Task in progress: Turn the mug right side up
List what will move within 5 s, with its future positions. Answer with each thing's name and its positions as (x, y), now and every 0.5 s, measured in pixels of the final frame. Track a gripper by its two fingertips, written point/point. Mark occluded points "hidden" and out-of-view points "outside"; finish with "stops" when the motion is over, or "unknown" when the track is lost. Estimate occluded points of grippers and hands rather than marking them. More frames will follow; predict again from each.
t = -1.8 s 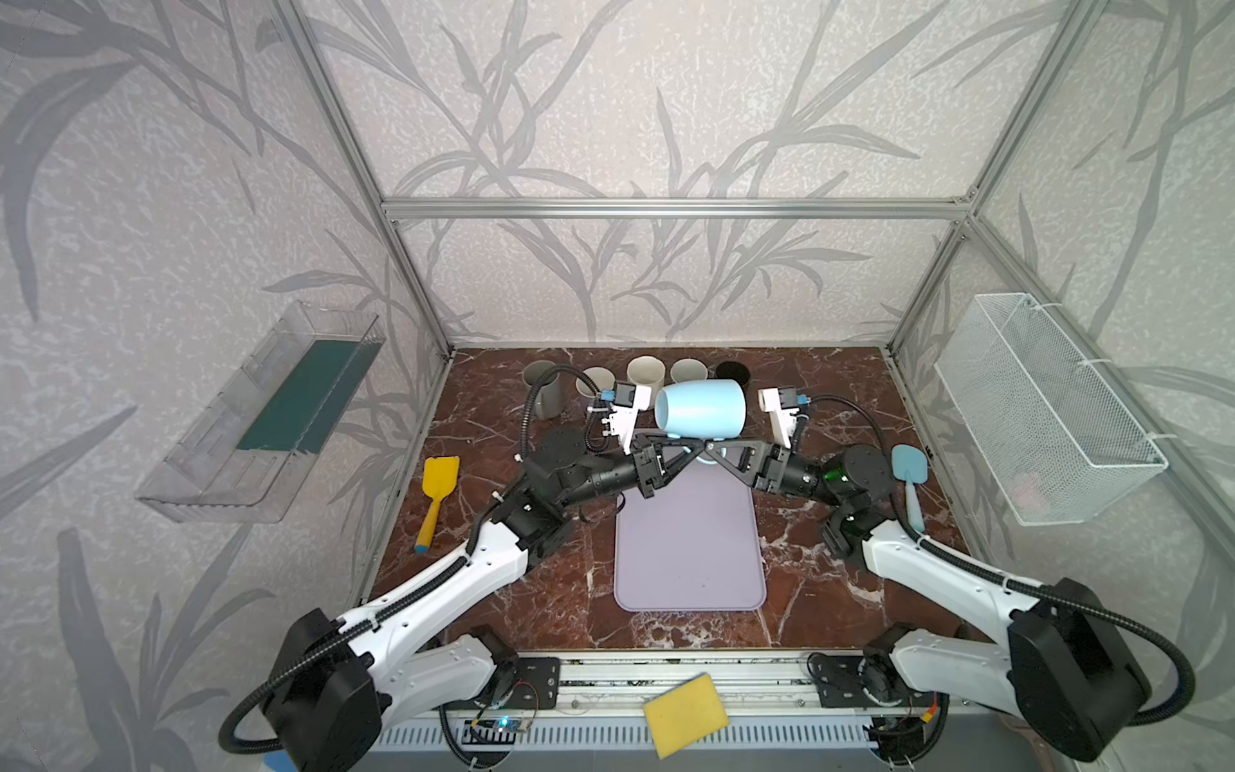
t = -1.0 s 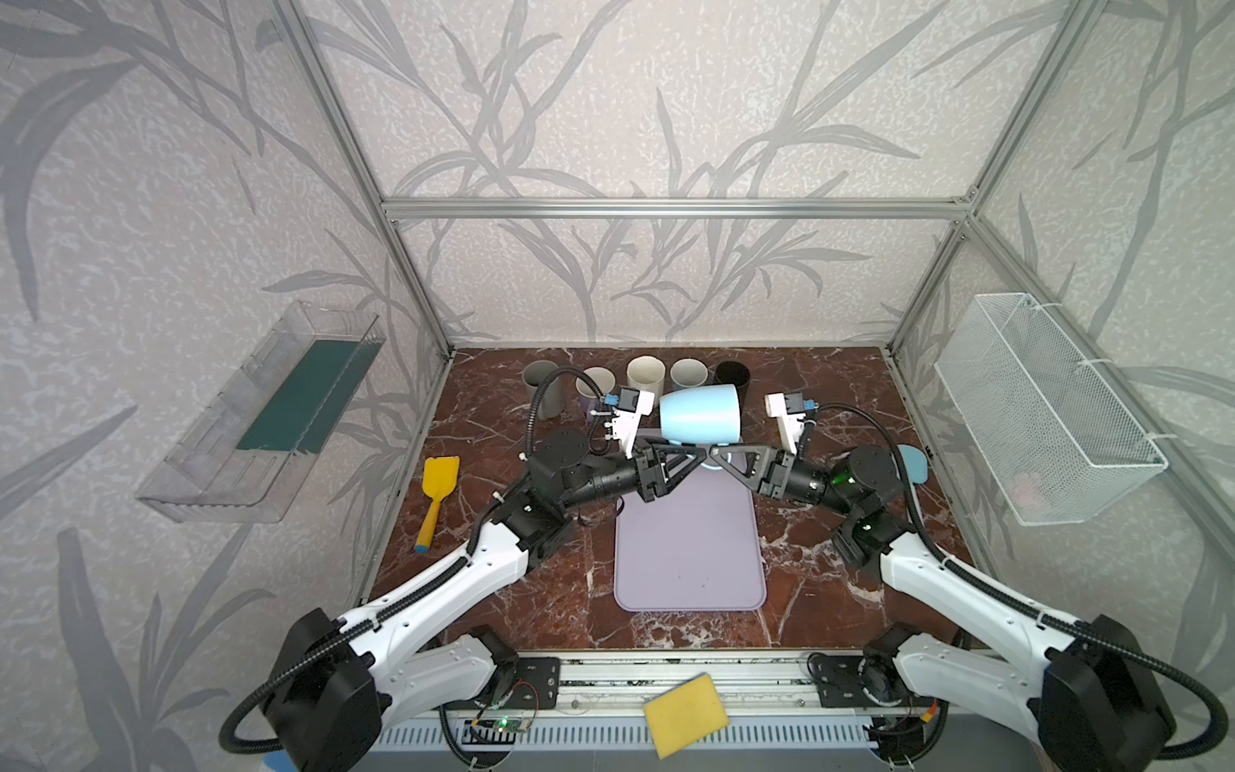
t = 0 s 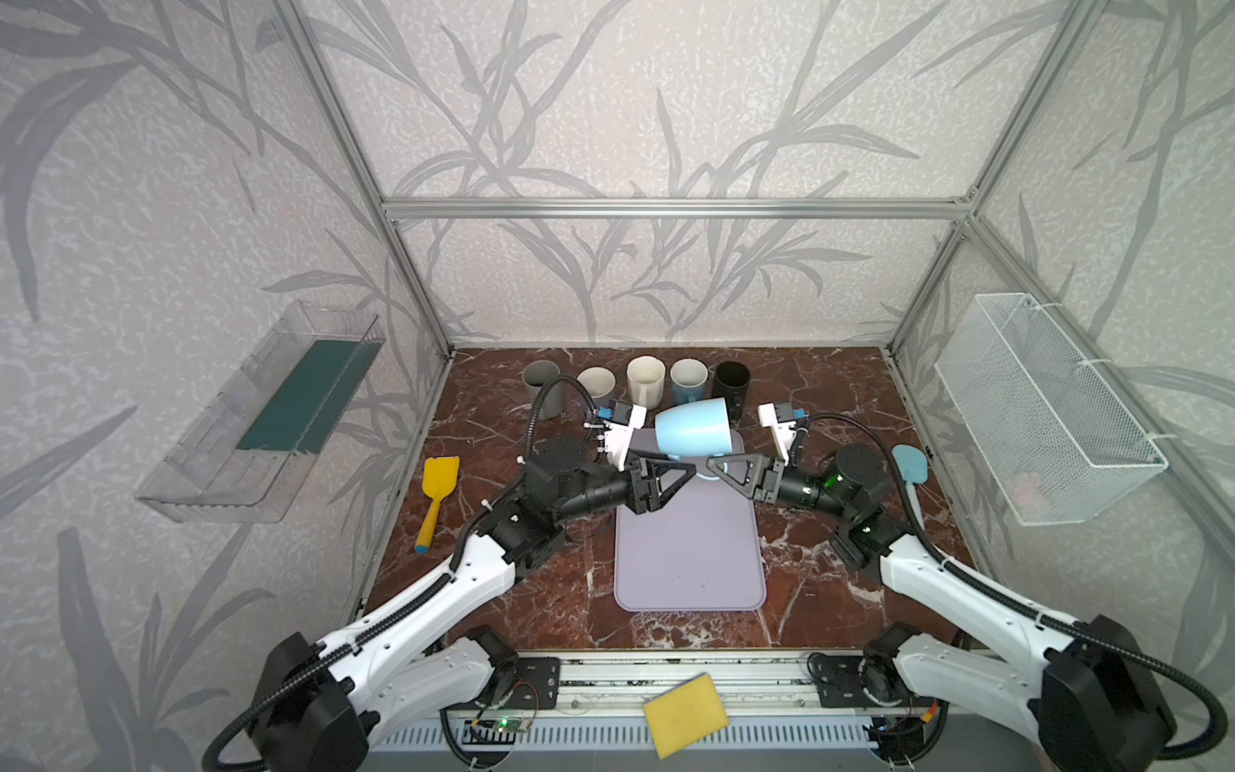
light blue mug: (695, 430) (695, 439) (697, 449) (705, 466) (713, 481) (718, 481) (729, 471) (740, 461) (757, 446) (776, 428) (778, 409)
robot's left gripper: (675, 458)/(693, 467) (663, 460)/(683, 470) (656, 460)/(677, 470) (654, 462)/(675, 471) (652, 462)/(674, 472) (650, 465)/(672, 475) (649, 468)/(671, 477) (645, 472)/(668, 482) (642, 476)/(666, 485) (637, 479)/(661, 489) (631, 479)/(655, 489)
robot's right gripper: (709, 460)/(709, 460) (708, 468)/(709, 468) (708, 477)/(710, 477) (714, 493)/(717, 494) (721, 506)/(726, 506) (727, 506)/(733, 506) (736, 505)/(742, 504) (741, 490)/(748, 488) (761, 467)/(768, 467) (782, 445)/(790, 445) (783, 423)/(791, 423)

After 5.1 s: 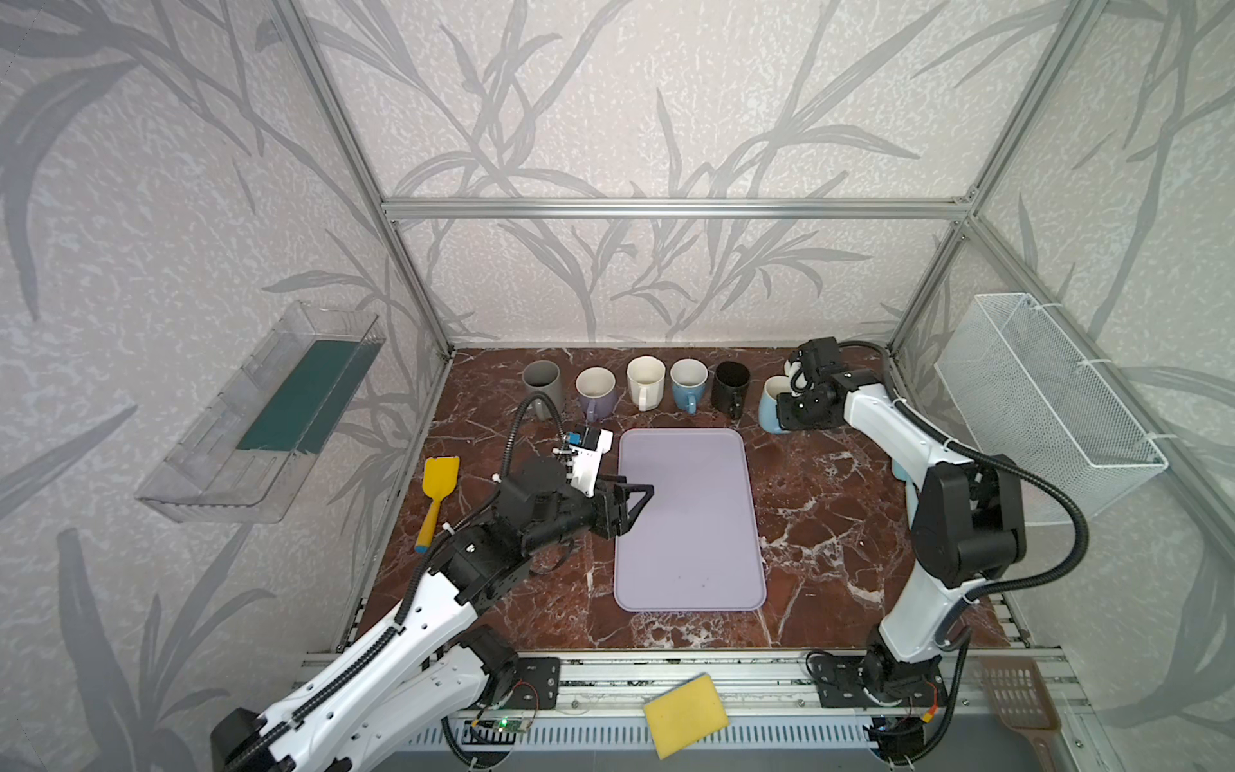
light blue mug: (778, 405) (776, 396) (777, 387) stops
robot's right gripper: (782, 419)/(789, 419) (780, 407)/(787, 407) (781, 399)/(788, 399) (779, 395)/(787, 395) (777, 395)/(784, 395) (777, 395)/(784, 395) (776, 396)/(783, 395) (771, 400)/(786, 400) (770, 400)/(791, 400) (771, 395)/(813, 396) (778, 396)/(824, 397)

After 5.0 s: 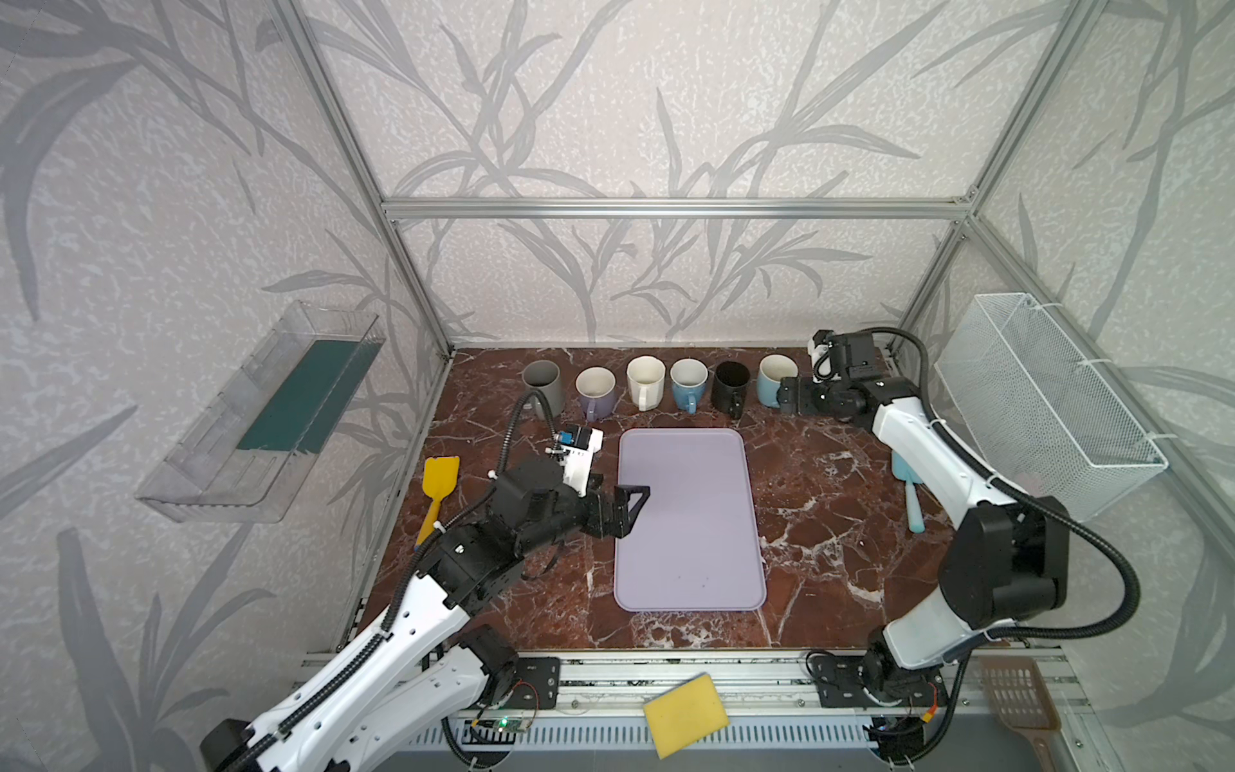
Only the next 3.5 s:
robot's left gripper: (604, 477)/(647, 490) (567, 446)/(620, 451) (470, 444)/(521, 425) (447, 474)/(495, 454) (466, 465)/(512, 450) (475, 457)/(521, 446) (484, 450)/(529, 444) (485, 450)/(531, 444)
robot's right gripper: (778, 396)/(824, 397) (785, 416)/(835, 411) (802, 432)/(853, 429) (816, 440)/(865, 442) (811, 452)/(857, 454) (796, 455)/(842, 453) stops

